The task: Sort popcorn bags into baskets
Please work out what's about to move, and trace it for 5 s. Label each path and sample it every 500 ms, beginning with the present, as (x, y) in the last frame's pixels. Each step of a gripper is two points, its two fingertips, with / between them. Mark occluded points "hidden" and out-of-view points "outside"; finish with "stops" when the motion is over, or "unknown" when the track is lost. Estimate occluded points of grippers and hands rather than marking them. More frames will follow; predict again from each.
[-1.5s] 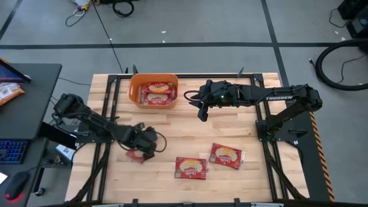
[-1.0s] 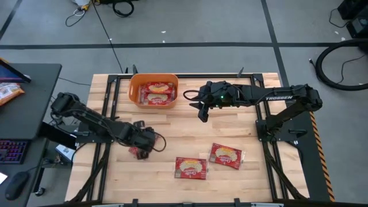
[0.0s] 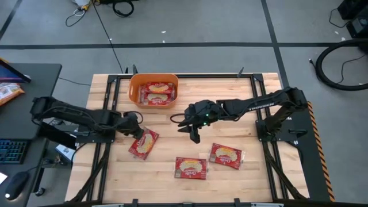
red popcorn bag: (144, 143) (148, 143) (152, 143) (156, 143) (156, 124) (156, 104) (156, 89) (152, 79) (155, 85) (157, 90) (157, 91)
robot's left gripper: (136, 132)/(142, 134) (142, 137)/(147, 139) (146, 139)/(146, 139) (153, 136)/(153, 136) (160, 127)/(160, 127) (152, 99)/(152, 99) (154, 80)/(154, 80) (154, 72)/(154, 72) (158, 76)/(158, 76) (159, 84)/(159, 88) (162, 104)/(163, 107)
robot's right gripper: (178, 131)/(178, 127) (179, 129)/(179, 125) (179, 129)/(179, 124) (179, 126)/(180, 122) (182, 123)/(184, 118) (186, 105)/(188, 100) (185, 111)/(188, 106) (185, 114)/(188, 108) (185, 114)/(188, 109) (185, 116)/(188, 111) (193, 126)/(195, 120)

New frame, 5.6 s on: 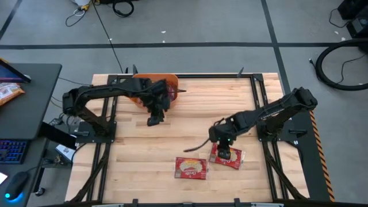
red popcorn bag: (226, 156) (225, 156) (219, 151) (190, 129) (186, 125) stops
red popcorn bag: (191, 168) (191, 168) (190, 169) (183, 173) stops
robot's left gripper: (164, 118)/(163, 122) (159, 119)/(159, 123) (156, 122)/(157, 126) (157, 129)/(157, 133) (160, 127)/(161, 132) (167, 134)/(167, 138) (175, 130)/(173, 135) (178, 128)/(176, 132) (178, 122)/(177, 126) (177, 122)/(175, 125) (175, 124)/(175, 125)
robot's right gripper: (219, 153)/(220, 147) (227, 158)/(228, 152) (210, 154)/(211, 149) (182, 123)/(185, 118) (190, 123)/(192, 117) (208, 127)/(209, 121) (228, 128)/(231, 123) (224, 125)/(228, 120) (221, 127)/(224, 122) (218, 126)/(222, 122) (217, 126)/(221, 122)

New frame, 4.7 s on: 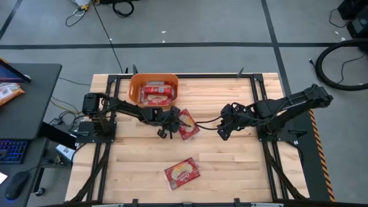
red popcorn bag: (187, 125) (185, 125) (172, 107) (161, 92) (159, 89) stops
red popcorn bag: (182, 174) (182, 174) (182, 174) (182, 174) (182, 174) (182, 174) (182, 174) (182, 173) (180, 165) (170, 138) (170, 136)
robot's left gripper: (176, 124)/(175, 126) (175, 125)/(175, 126) (166, 102)/(166, 102) (151, 90)/(151, 90) (151, 86)/(153, 88) (166, 123)/(166, 125) (172, 151)/(172, 153) (179, 171)/(180, 173) (176, 165)/(177, 167) (167, 132)/(167, 132) (164, 133)/(164, 138)
robot's right gripper: (217, 126)/(221, 122) (218, 127)/(221, 122) (216, 116)/(220, 111) (210, 115)/(214, 110) (208, 117)/(211, 112) (208, 117)/(211, 112) (209, 110)/(212, 104) (209, 112)/(211, 105) (211, 113)/(213, 106) (211, 117)/(212, 110) (210, 117)/(212, 111)

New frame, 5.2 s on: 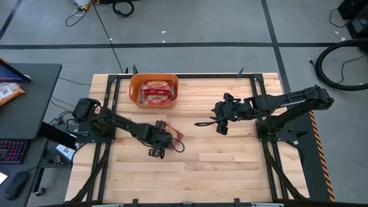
red popcorn bag: (170, 135) (170, 134) (170, 134) (163, 132) (158, 92) (158, 87) stops
robot's left gripper: (164, 135)/(162, 142) (164, 136)/(162, 143) (163, 138)/(162, 141) (159, 136)/(159, 136) (153, 100)/(153, 101) (152, 87)/(152, 87) (154, 85)/(154, 87) (160, 86)/(162, 89) (155, 98)/(157, 101) (155, 104)/(157, 106) (146, 100)/(147, 101)
robot's right gripper: (210, 118)/(212, 111) (210, 118)/(212, 111) (210, 120)/(212, 113) (210, 118)/(212, 111) (209, 116)/(211, 109) (207, 118)/(210, 111) (207, 117)/(209, 111) (209, 117)/(211, 111) (216, 111)/(218, 105) (221, 113)/(223, 109) (229, 109)/(230, 105)

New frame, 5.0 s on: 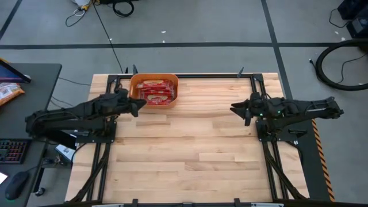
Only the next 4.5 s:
robot's left gripper: (146, 100)/(147, 101) (145, 100)/(146, 101) (147, 107)/(148, 107) (146, 109)/(146, 109) (146, 113)/(147, 116) stops
robot's right gripper: (229, 109)/(230, 105) (233, 109)/(233, 107) (231, 113)/(232, 112) (230, 114)/(230, 112) (229, 117)/(230, 111) stops

